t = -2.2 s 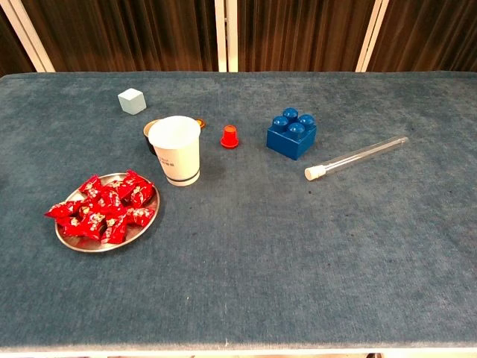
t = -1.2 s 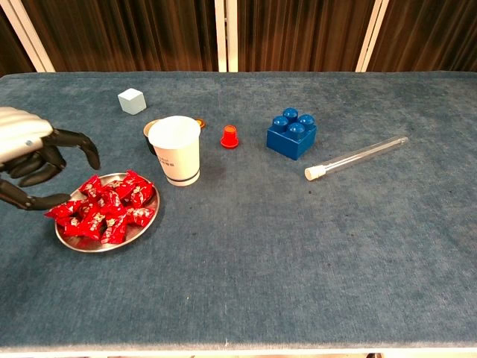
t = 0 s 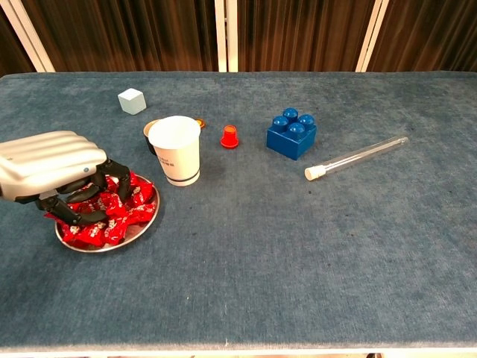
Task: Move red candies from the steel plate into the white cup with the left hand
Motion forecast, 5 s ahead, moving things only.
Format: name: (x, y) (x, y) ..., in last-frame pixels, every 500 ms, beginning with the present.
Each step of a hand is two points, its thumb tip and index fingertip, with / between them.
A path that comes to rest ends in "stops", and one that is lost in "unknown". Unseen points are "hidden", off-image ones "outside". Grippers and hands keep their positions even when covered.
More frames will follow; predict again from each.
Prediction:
red wrapped candy: (116, 207) (114, 165) (138, 118) hidden hidden hidden hidden hidden hidden hidden hidden
red wrapped candy: (111, 188) (110, 189) (110, 190) (110, 190) (110, 190) (110, 190) (109, 193) (105, 189) (129, 113) (164, 106) (174, 135)
red wrapped candy: (104, 204) (105, 206) (107, 208) (107, 208) (107, 208) (107, 208) (109, 209) (109, 206) (131, 134) (166, 124) hidden
left robot hand: (107, 215)/(122, 200) (108, 173)/(119, 158) (135, 126)/(142, 112) (149, 118)/(161, 99) (106, 139)/(124, 114) (78, 171)/(98, 145) (99, 198)/(114, 180) (101, 195)/(106, 182) (123, 124)/(127, 108) (159, 115)/(161, 100) (160, 124)/(165, 115)

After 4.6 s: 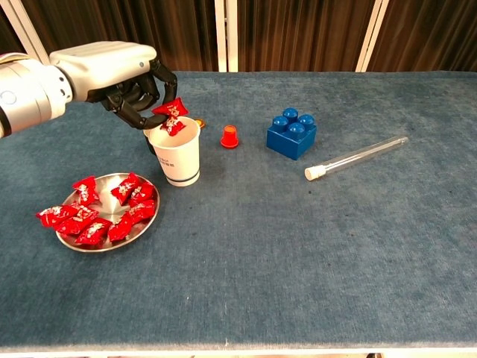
red wrapped candy: (171, 109) (174, 141) hidden hidden hidden hidden hidden hidden hidden hidden hidden
red wrapped candy: (86, 190) (86, 190) (86, 190) (86, 190) (86, 190) (89, 190) (105, 128) (148, 112) (166, 116) (168, 139) (171, 148)
left robot hand: (166, 117)/(168, 103) (159, 126)/(165, 119) (132, 97)/(142, 82) (63, 175)/(78, 152) (83, 198)/(101, 177) (87, 201)/(99, 187) (105, 141)/(114, 123) (150, 124)/(156, 107) (168, 126)/(174, 112) (146, 118)/(161, 90) (72, 160)/(93, 127)

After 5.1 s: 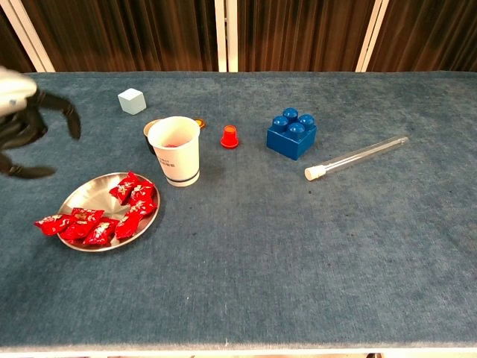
red wrapped candy: (53, 224) (53, 224) (54, 224) (54, 224) (52, 223) (84, 189) (134, 132) (168, 130) (173, 139) stops
left robot hand: (54, 171)/(76, 138) (36, 223)/(64, 186) (37, 244)/(64, 209) (40, 243)/(63, 213) (45, 231)/(59, 214) (75, 195)/(80, 183) (125, 137)/(128, 126) (151, 124)/(154, 114) (111, 117)/(121, 97) (79, 185)/(95, 157) (79, 220)/(93, 197)

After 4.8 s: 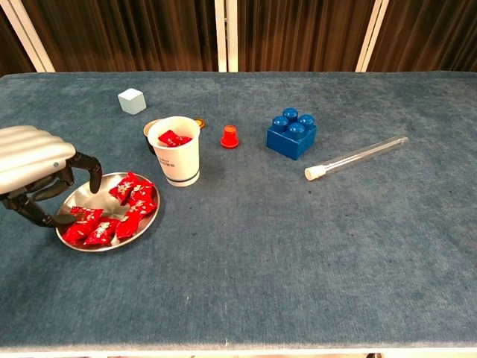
red wrapped candy: (85, 215) (86, 215) (90, 201) (129, 156) (169, 119) (180, 142) stops
red wrapped candy: (142, 192) (140, 190) (141, 191) (142, 192) (142, 192) (142, 192) (142, 192) (142, 192) (142, 191) (141, 189) (126, 176)
red wrapped candy: (78, 231) (82, 234) (87, 232) stops
red wrapped candy: (101, 232) (106, 231) (110, 229) stops
left robot hand: (79, 217)/(94, 192) (80, 223)/(92, 204) (86, 207)/(92, 194) (126, 161)/(129, 149) (157, 122)/(161, 104) (113, 133)/(126, 101) (102, 172)/(114, 146) (127, 195)/(139, 173) (133, 199)/(143, 179) (134, 201)/(141, 183) (120, 185)/(124, 169)

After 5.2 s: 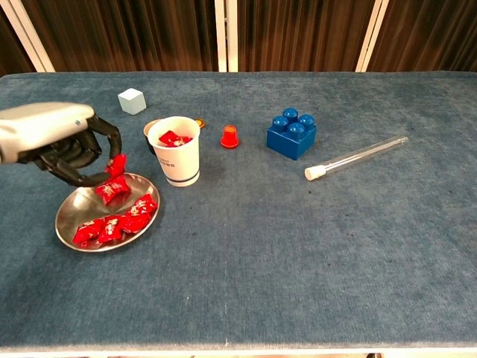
red wrapped candy: (116, 166) (158, 113) (170, 120) (162, 140) stops
red wrapped candy: (113, 189) (115, 192) (115, 192) (115, 192) (115, 192) (116, 192) (112, 169) (144, 106) (168, 120) (170, 125) (171, 128)
left robot hand: (109, 175)/(114, 160) (151, 121)/(157, 104) (151, 128)/(154, 110) (78, 140)/(83, 116) (107, 197)/(114, 175) (118, 204)/(122, 183) (115, 177)/(117, 161) (148, 115)/(149, 98) (174, 126)/(174, 111) outside outside

